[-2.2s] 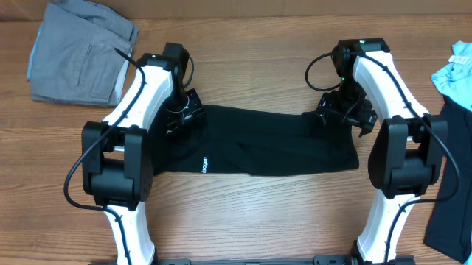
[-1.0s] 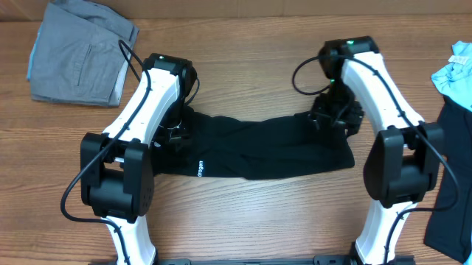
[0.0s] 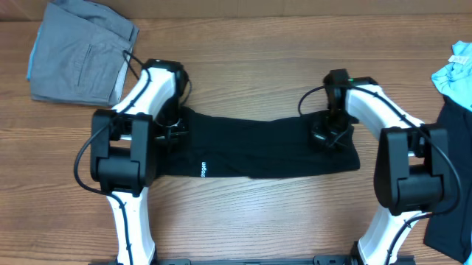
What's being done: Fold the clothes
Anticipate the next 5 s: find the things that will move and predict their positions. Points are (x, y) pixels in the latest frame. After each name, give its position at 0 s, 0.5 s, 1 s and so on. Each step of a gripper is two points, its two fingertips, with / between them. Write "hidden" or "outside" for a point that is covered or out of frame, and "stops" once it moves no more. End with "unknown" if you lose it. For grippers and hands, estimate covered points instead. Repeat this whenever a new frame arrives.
black garment with white lettering: (245, 145) (242, 146) (242, 146) (242, 146) (242, 146) (242, 146) (238, 145) (218, 141) (209, 140) stops
robot's left gripper: (168, 151)/(168, 151) (133, 152)/(133, 152) (179, 126)/(179, 126) (167, 137)/(167, 137) (133, 140)/(134, 140) (163, 104)/(163, 104) (174, 129)/(174, 129) (143, 133)/(143, 132) (102, 129)/(138, 112) stops
robot's right gripper: (322, 148)/(322, 148) (344, 140)/(344, 140) (334, 117)/(335, 117) (330, 125)/(330, 125) (332, 124)/(332, 124) (333, 123)/(333, 123) (333, 124)/(333, 124) (327, 121)/(327, 121) (327, 109)/(360, 124) (305, 136)/(332, 148) (308, 148)/(309, 149)

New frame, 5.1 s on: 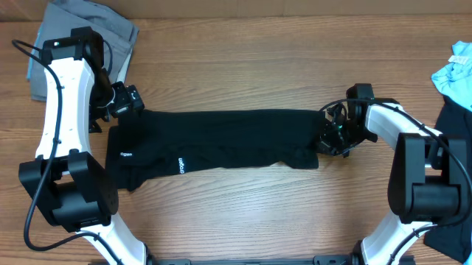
black garment with white lettering: (209, 142) (225, 143) (219, 143) (212, 144) (209, 144) stops
robot's left gripper: (103, 132)/(138, 115) (103, 130)/(138, 113) (112, 144)/(145, 128) (115, 147)/(148, 130) stops
robot's right gripper: (310, 149)/(311, 149) (341, 139)/(342, 139) (294, 138)/(294, 139) (278, 137)/(278, 137) (245, 143)/(247, 143) (247, 136)/(276, 138) (258, 131)/(283, 136) (254, 133)/(273, 138) (260, 128)/(260, 128) (223, 109)/(242, 117) (240, 143)/(246, 143)

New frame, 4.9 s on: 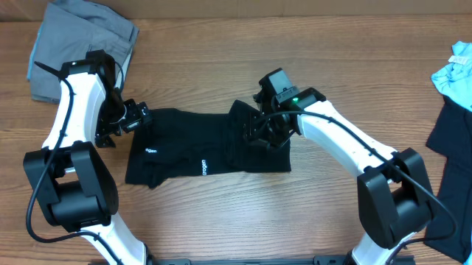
black garment with white lettering: (206, 143) (206, 143) (207, 143) (208, 144) (208, 144) (210, 144) (211, 144) (213, 144) (214, 144) (215, 142) (217, 140)
robot's left gripper: (116, 146)/(149, 130) (117, 147)/(150, 130) (120, 143)/(152, 127) (129, 136)/(159, 123) (118, 140)/(144, 127) (136, 150)/(159, 137) (152, 145)/(165, 138) (139, 146)/(140, 145) (185, 113)/(186, 113) (209, 117)/(224, 117) (200, 114)/(224, 113)
robot's right gripper: (240, 140)/(250, 143) (237, 161)/(238, 161) (260, 172)/(268, 174) (249, 160)/(281, 164) (248, 159)/(280, 160) (248, 158)/(280, 158) (248, 159)/(281, 160) (249, 159)/(282, 160) (243, 157)/(274, 158) (242, 156)/(272, 158) (265, 143)/(296, 152)

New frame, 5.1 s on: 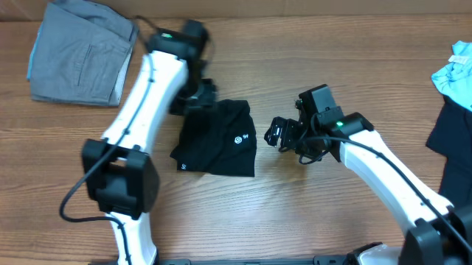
robot's left gripper: (185, 114)/(210, 111) (175, 125)/(200, 120) (189, 133)/(210, 129) (227, 129)/(229, 128) (230, 121)/(248, 117) (186, 139)/(187, 139) (187, 153)/(189, 152) (189, 150)/(189, 150) (189, 150)/(189, 150) (180, 154)/(180, 154) (165, 124)/(195, 116)
robot's right gripper: (266, 139)/(296, 149) (262, 141)/(293, 150) (262, 141)/(293, 149) (262, 140)/(292, 148) (266, 137)/(297, 146) (248, 111)/(248, 111) (243, 122)/(243, 122) (273, 115)/(273, 115) (234, 157)/(234, 157) (271, 153)/(275, 154) (260, 145)/(294, 151)

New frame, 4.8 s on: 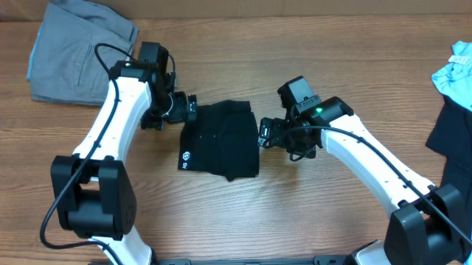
black garment with white lettering: (221, 140) (221, 140) (236, 146) (192, 95) (130, 61) (114, 51) (99, 40) (85, 44) (81, 49) stops
robot's left gripper: (162, 124)/(195, 117) (182, 131)/(206, 123) (215, 133)/(216, 133) (168, 78)/(169, 78) (108, 45)/(109, 46) (80, 27)/(81, 27) (66, 24)/(67, 24) (43, 37)/(44, 37) (20, 37)/(56, 33) (65, 19)/(75, 16) (95, 39)/(108, 36)
robot's right gripper: (259, 143)/(292, 150) (259, 144)/(292, 151) (258, 143)/(292, 150) (261, 150)/(295, 155) (264, 157)/(299, 162) (268, 160)/(303, 165) (268, 159)/(303, 164) (268, 159)/(303, 164) (269, 161)/(304, 166) stops

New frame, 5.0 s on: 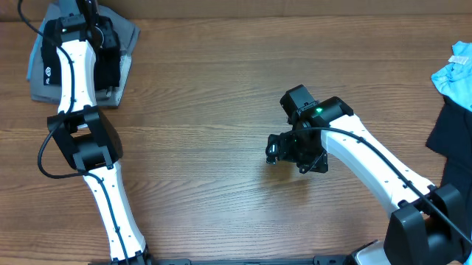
robot's left gripper: (95, 39)/(108, 36) outside (129, 69)/(176, 72) (175, 127)/(230, 142) (187, 120)/(239, 132) (188, 120)/(240, 132) (188, 120)/(240, 132) (189, 120)/(240, 132) (189, 120)/(240, 132) (189, 120)/(240, 132) (201, 108)/(252, 119)
robot's right gripper: (270, 163)/(306, 169) (270, 159)/(307, 165) (285, 179)/(327, 180) (282, 172)/(322, 169) (259, 181)/(295, 152) (274, 185)/(310, 160) (330, 153)/(368, 143) (333, 151)/(369, 145) (346, 147)/(382, 150) stops

